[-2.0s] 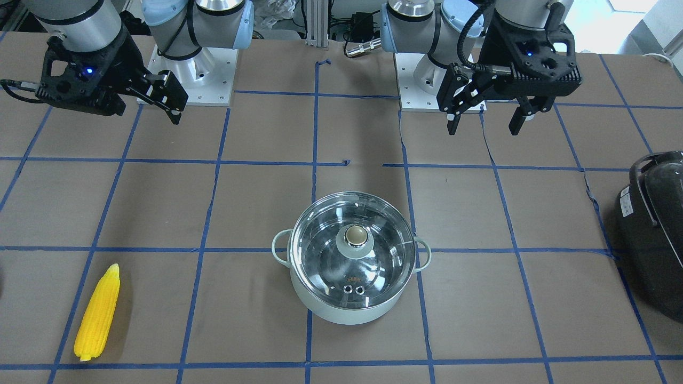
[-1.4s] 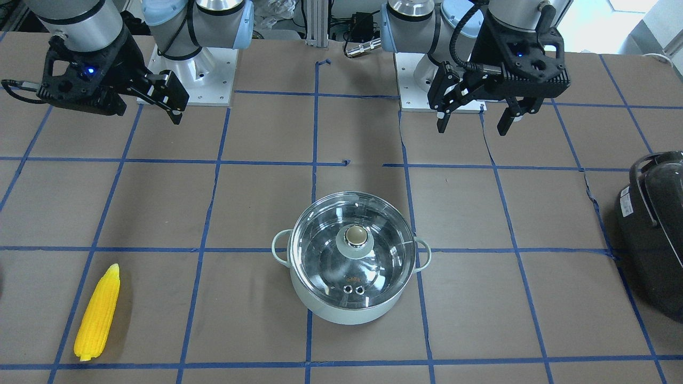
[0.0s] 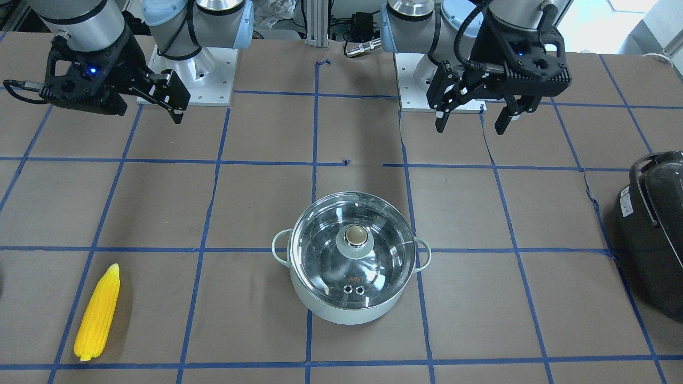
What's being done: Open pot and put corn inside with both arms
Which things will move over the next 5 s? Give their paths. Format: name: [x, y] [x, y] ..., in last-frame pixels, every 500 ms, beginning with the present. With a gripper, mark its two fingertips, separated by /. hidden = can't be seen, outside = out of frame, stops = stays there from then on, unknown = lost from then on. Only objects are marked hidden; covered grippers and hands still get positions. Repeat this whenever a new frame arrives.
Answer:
robot's left gripper: [495, 132]/[440, 130] [495, 129]/[441, 128] [495, 127]/[441, 126] [495, 130]/[441, 129] [494, 132]/[441, 130] [494, 131]/[441, 130] [494, 130]/[441, 128] [494, 129]/[441, 128] [480, 157]/[426, 156] [409, 203]/[357, 202] [384, 232]/[336, 232]
robot's right gripper: [178, 119]/[127, 112] [177, 119]/[125, 111] [177, 119]/[126, 111] [177, 118]/[125, 110] [177, 118]/[125, 110] [177, 117]/[125, 110] [176, 118]/[124, 110] [176, 119]/[125, 110] [167, 137]/[116, 127] [139, 192]/[87, 184] [102, 259]/[50, 253]

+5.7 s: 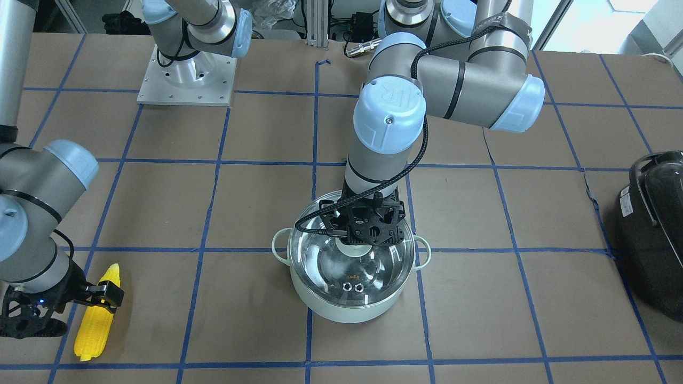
yellow corn cob: [97, 313] [93, 313] [89, 313] [168, 298] [276, 277] [336, 265] [342, 263] [347, 260] stops
glass pot lid with knob: [353, 246] [401, 241] [450, 236] [483, 238] [511, 244] [525, 248] [524, 250] stops
robot's left gripper: [365, 236]/[341, 236] [370, 228]/[344, 227] [449, 217]/[422, 217] [537, 226]/[514, 226] [545, 236]/[525, 235] [544, 242]/[524, 241] [544, 244]/[525, 243] [547, 244]/[519, 244] [562, 235]/[522, 236] [530, 186]/[478, 185] [502, 146]/[446, 141]
robot's right gripper: [112, 307]/[64, 307] [122, 313]/[77, 315] [110, 315]/[87, 316] [127, 305]/[103, 304] [269, 271]/[247, 273] [361, 250]/[344, 253] [362, 241]/[331, 246] [325, 247]/[275, 252] [240, 228]/[184, 227] [186, 195]/[129, 190] [185, 153]/[130, 150]

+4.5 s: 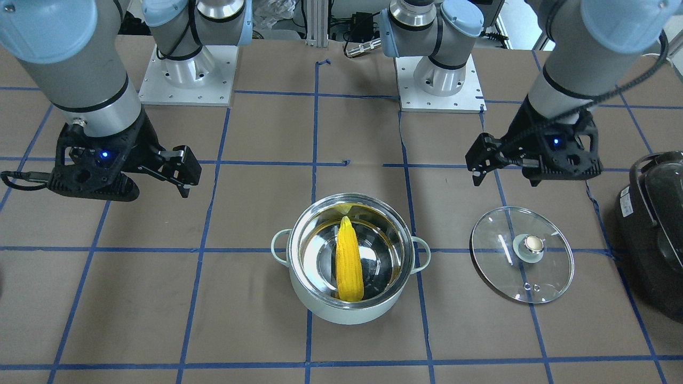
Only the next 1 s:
robot's left gripper: [528, 183]/[477, 182] [501, 145]/[445, 140] [499, 144]/[443, 139]
robot's right gripper: [186, 192]/[128, 188] [185, 152]/[130, 148] [187, 129]/[132, 126]

